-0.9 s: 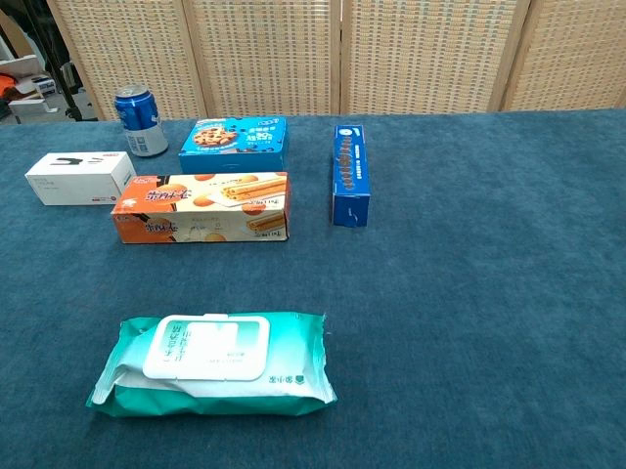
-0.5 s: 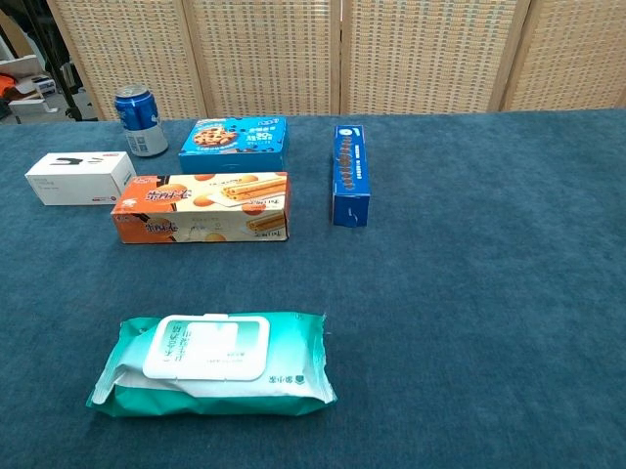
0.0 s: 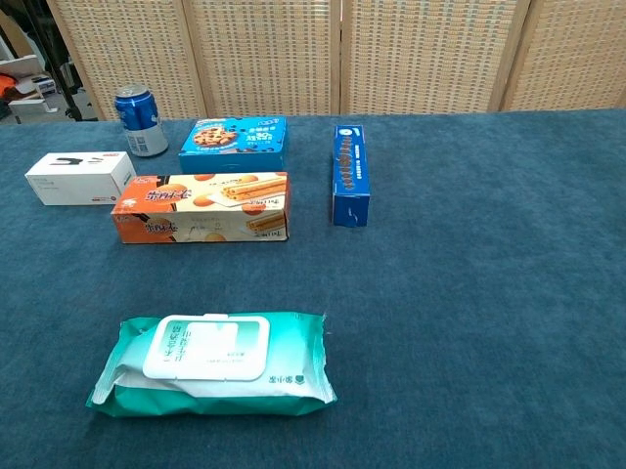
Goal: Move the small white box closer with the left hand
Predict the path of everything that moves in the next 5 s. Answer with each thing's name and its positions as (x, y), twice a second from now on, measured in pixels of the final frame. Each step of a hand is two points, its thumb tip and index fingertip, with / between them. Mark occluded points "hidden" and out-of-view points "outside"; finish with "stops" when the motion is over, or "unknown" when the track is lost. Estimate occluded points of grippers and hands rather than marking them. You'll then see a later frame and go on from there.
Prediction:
small white box: (82, 179) (82, 179) (81, 179) (78, 182) (48, 182) (0, 222) (0, 287) (4, 259) (12, 254) (12, 254) (1, 237)
left robot hand: outside (26, 157)/(66, 78) (59, 186)/(96, 123) (76, 191)/(99, 148) (46, 192)/(71, 157) (0, 234)/(7, 191) (0, 298)/(1, 254) (0, 264)/(47, 192) (0, 256)/(28, 180) (0, 274)/(46, 218) (0, 252)/(14, 205)

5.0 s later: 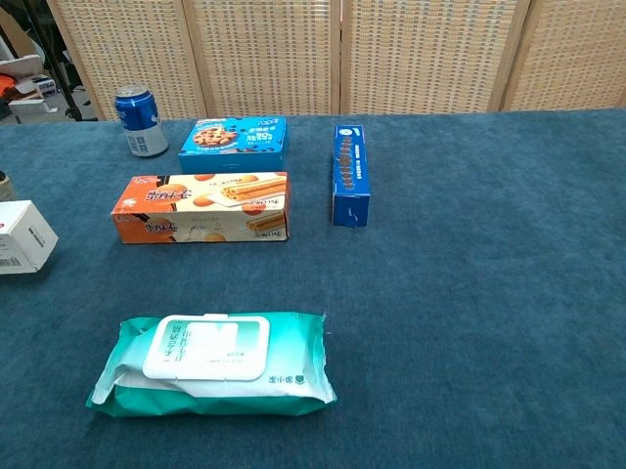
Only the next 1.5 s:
small white box: (1, 237) (0, 283) (0, 297) (0, 278)
left robot hand: (0, 252)/(14, 205) outside outside (0, 274)/(31, 196)

